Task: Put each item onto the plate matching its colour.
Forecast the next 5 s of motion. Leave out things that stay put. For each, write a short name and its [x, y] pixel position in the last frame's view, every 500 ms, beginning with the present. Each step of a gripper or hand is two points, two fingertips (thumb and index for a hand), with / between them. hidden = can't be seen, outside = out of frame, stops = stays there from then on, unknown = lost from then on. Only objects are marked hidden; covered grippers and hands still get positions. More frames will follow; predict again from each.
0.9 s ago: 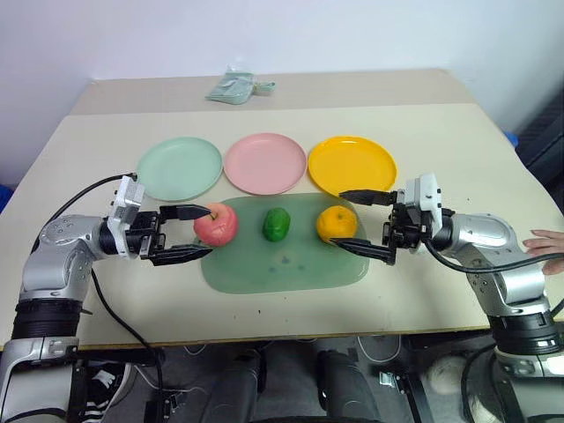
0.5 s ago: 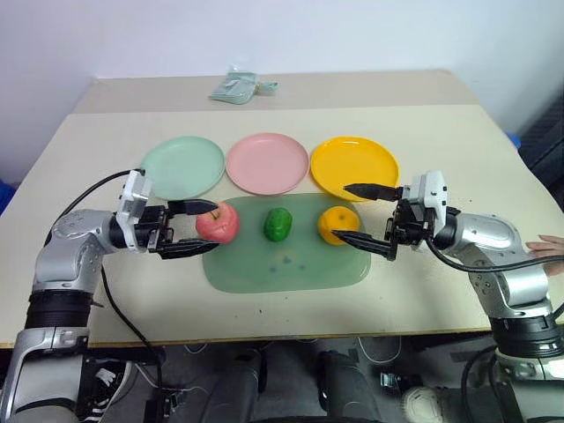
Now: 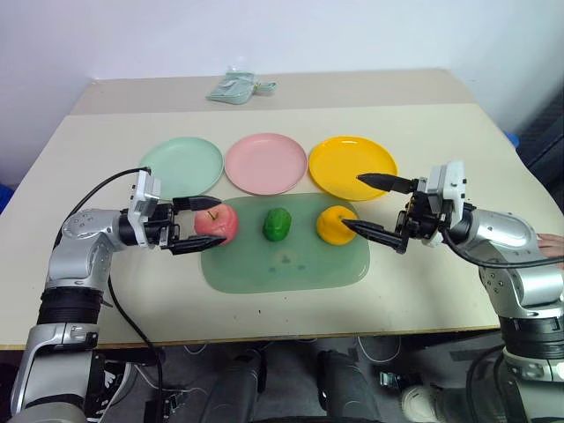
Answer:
red apple: [216, 224] [216, 224] [227, 187] [238, 150] [249, 153] [248, 158] [247, 164] stops
green lime: [278, 224] [278, 224] [278, 224] [278, 224] [278, 224] [278, 224] [278, 224] [261, 199] [233, 158] [200, 133] [175, 154]
left gripper: [222, 202]/[227, 238] [211, 195]/[227, 226] [221, 162]/[241, 187] [230, 130]/[254, 147] [251, 144]/[270, 164] [265, 165]/[276, 194] [279, 186]/[282, 223] [263, 174]/[273, 206] [229, 138]/[246, 159] [190, 119]/[214, 127] [166, 143]/[191, 137]
right gripper: [356, 177]/[340, 220] [356, 167]/[340, 209] [363, 153]/[342, 193] [370, 140]/[344, 177] [368, 142]/[343, 180] [364, 152]/[342, 192] [360, 163]/[342, 205] [360, 165]/[343, 208] [362, 165]/[346, 207] [359, 157]/[342, 197] [357, 152]/[336, 189]
human hand: [557, 267]/[534, 251] [557, 267]/[535, 250] [551, 269]/[532, 252] [545, 272]/[529, 253] [547, 271]/[529, 252] [553, 270]/[533, 251] [559, 268]/[536, 250] [560, 268]/[537, 251] [559, 269]/[537, 251] [553, 273]/[535, 254] [545, 274]/[531, 255]

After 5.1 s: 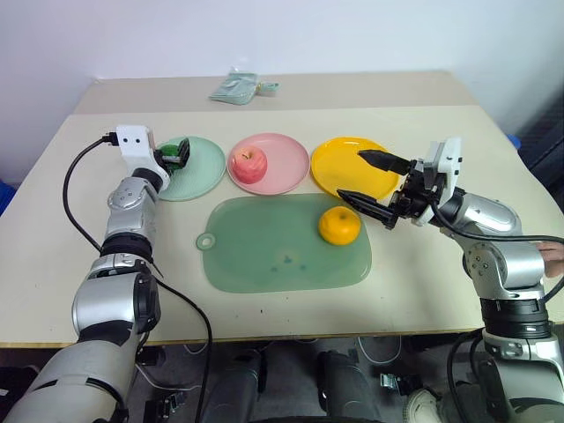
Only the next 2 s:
green lime: [172, 158] [174, 169] stops
orange fruit: [337, 225] [337, 225] [337, 225] [344, 189] [353, 136]
left gripper: [162, 146]/[188, 138] [225, 161]/[238, 191] [238, 188]/[243, 222] [244, 186]/[252, 220] [250, 172]/[262, 206]
right gripper: [357, 152]/[337, 189] [340, 189]/[325, 226] [337, 196]/[321, 226] [348, 171]/[329, 196] [362, 120]/[337, 139]
human hand: [545, 274]/[530, 255] [537, 267]/[520, 249] [541, 271]/[521, 253] stops

